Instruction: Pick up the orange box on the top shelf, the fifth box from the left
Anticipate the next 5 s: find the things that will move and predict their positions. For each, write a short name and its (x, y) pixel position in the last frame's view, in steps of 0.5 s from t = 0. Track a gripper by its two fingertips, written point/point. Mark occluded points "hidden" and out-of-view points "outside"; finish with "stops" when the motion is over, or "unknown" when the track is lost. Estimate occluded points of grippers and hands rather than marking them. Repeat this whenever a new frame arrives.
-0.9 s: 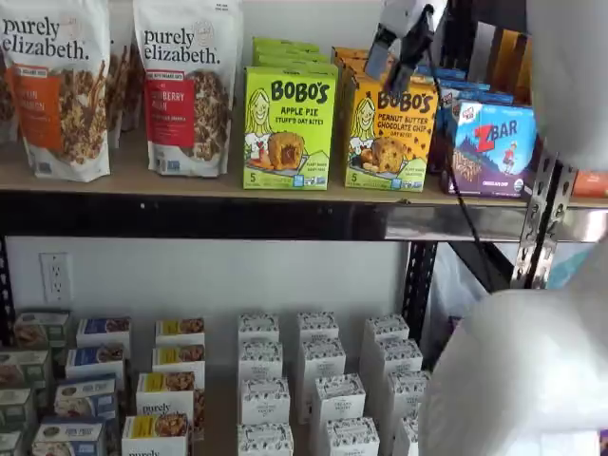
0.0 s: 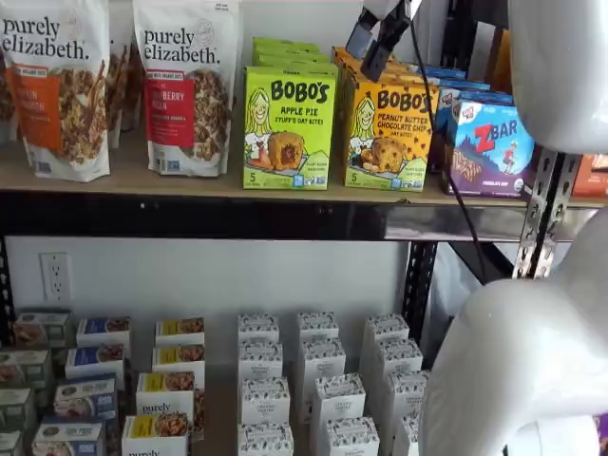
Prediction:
robot gripper: (353, 55)/(370, 78) (357, 53)/(372, 77) (361, 55)/(374, 81) (367, 64)/(380, 91) (372, 72)/(386, 101) (375, 79)/(390, 109) (377, 83)/(393, 115) (379, 86)/(395, 119) (380, 90)/(396, 123) (381, 93)/(394, 126) (382, 97)/(392, 126)

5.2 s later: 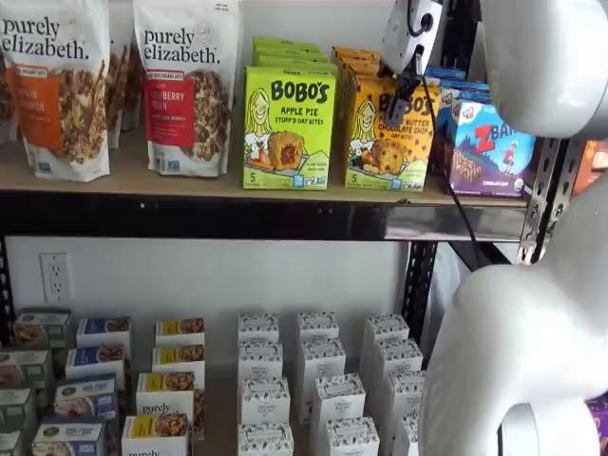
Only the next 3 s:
orange Bobo's peanut butter chocolate chip box: (390, 135) (391, 135) (392, 135) (393, 135) (393, 134) (399, 132) (408, 131)
robot gripper: (382, 98)/(391, 125) (383, 103)/(389, 124) (385, 107)/(389, 124) (386, 107)/(389, 123) (386, 106)/(390, 121) (391, 103)/(396, 118) (399, 100)/(404, 115)

